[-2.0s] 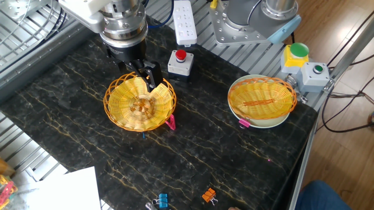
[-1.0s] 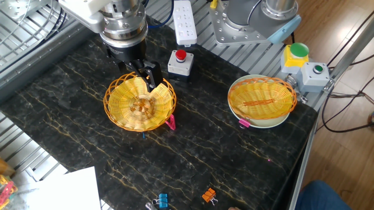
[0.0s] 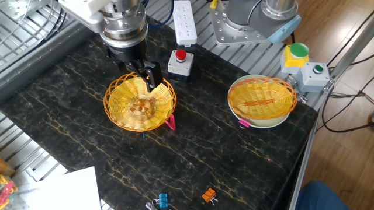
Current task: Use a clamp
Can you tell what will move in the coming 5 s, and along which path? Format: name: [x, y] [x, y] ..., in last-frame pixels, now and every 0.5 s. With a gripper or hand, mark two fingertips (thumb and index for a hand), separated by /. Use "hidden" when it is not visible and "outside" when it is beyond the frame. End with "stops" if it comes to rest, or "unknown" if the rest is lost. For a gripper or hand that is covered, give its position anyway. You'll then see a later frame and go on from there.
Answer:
gripper: [151, 88]/[126, 70] [141, 91]/[134, 88] [153, 110]/[153, 110] [167, 107]/[167, 107] [160, 98]/[160, 98] [167, 90]/[154, 97] [181, 88]/[164, 101] [184, 99]/[170, 111] [183, 107]/[172, 120] [180, 111]/[170, 124] [178, 113]/[168, 125]

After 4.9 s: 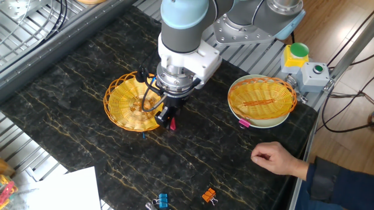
pink clothespin: [171, 122] [171, 122] [171, 122] [173, 128] [173, 124] [168, 111] [172, 102] [172, 100] [159, 105] [142, 111] [138, 113]
round yellow wicker basket: [140, 102] [140, 102] [140, 102] [139, 101] [139, 101] [139, 101] [146, 116] [158, 125] [169, 123] [175, 129] [157, 123]
orange binder clip: [210, 196] [210, 196] [210, 196] [210, 196] [210, 196] [207, 195] [200, 194] [197, 194] stops
human hand on the left: outside outside outside outside [243, 205]/[230, 205] [242, 169]/[234, 164] [232, 157]/[225, 152] [227, 155]/[220, 150] [226, 154]/[219, 149] [223, 152]/[214, 146] [206, 149]/[187, 144]
human hand on the right: [252, 157]/[252, 155] [253, 157]/[253, 154] [253, 156]/[253, 154] [253, 156]/[253, 154] [250, 158]/[250, 155] [212, 139]/[207, 125] [189, 139]/[186, 131] [191, 140]/[186, 131] [202, 136]/[196, 124] [203, 128]/[199, 114] [193, 139]/[185, 124]
gripper: [178, 113]/[168, 125] [176, 115]/[166, 127] [175, 118]/[167, 127] [171, 123]/[171, 123] [172, 119]/[172, 119] [168, 104]/[167, 104] [175, 91]/[175, 91] [175, 95]/[174, 95] [160, 98]/[160, 98] [144, 104]/[143, 104] [138, 106]/[138, 106]

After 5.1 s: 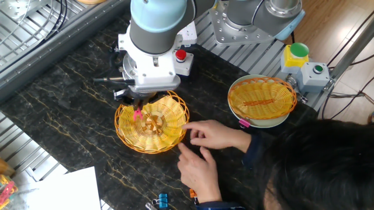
pink clothespin: [138, 114] [152, 104] [159, 96] [155, 94] [142, 90] [138, 77] [133, 68] [140, 63] [142, 60] [138, 59] [135, 57]
round yellow wicker basket: [152, 121] [153, 110] [144, 97] [130, 92] [115, 92] stops
human hand on the left: [202, 148]/[180, 144] [206, 147]/[192, 146] [207, 147]/[194, 146] stops
human hand on the right: [191, 142]/[182, 127] [182, 127]/[180, 116] [175, 115]/[173, 103] [174, 106]/[170, 95] [176, 104]/[168, 96] [181, 130]/[176, 128] [179, 130]/[174, 127] [178, 130]/[173, 128] [174, 126]/[169, 122] [162, 114]/[162, 105] [150, 103]/[155, 88]
gripper: [139, 106]/[138, 106] [151, 98]/[151, 98] [167, 86]/[166, 86] [150, 91]/[150, 91] [143, 84]/[143, 84] [139, 69]/[139, 69] [133, 60]/[133, 60] [136, 58]/[135, 58] [148, 46]/[148, 46] [141, 43]/[140, 43] [135, 50]/[135, 51]

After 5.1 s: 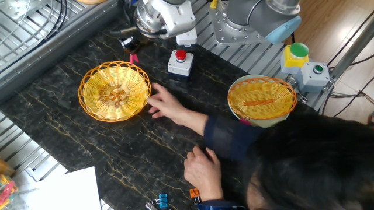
pink clothespin: [134, 57] [132, 60] [129, 61] [124, 65] [123, 66] [122, 66] [123, 67] [123, 69] [121, 71] [121, 75] [123, 78]
round yellow wicker basket: [115, 92] [103, 97] [103, 97] [103, 97] [103, 97] [102, 97] [102, 97] [101, 99] [100, 100] [97, 102] [96, 103]
human hand on the right: [148, 100]/[153, 85] [149, 114]/[146, 106] [183, 143]/[179, 141] [182, 143]/[177, 143] stops
gripper: [135, 51]/[134, 51] [133, 53]/[132, 53] [129, 54]/[129, 54] [125, 58]/[125, 58] [124, 60]/[123, 60] [123, 59]/[123, 59] [124, 60]/[124, 60] [124, 62]/[124, 62] [123, 64]/[123, 64] [122, 68]/[121, 68] [130, 70]/[119, 73]

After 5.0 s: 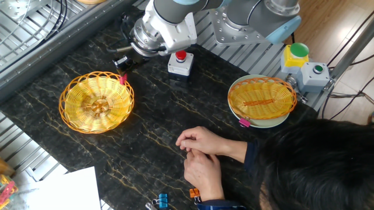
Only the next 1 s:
gripper: [131, 69]/[119, 73] [136, 67]/[119, 73] [144, 68]/[143, 68]

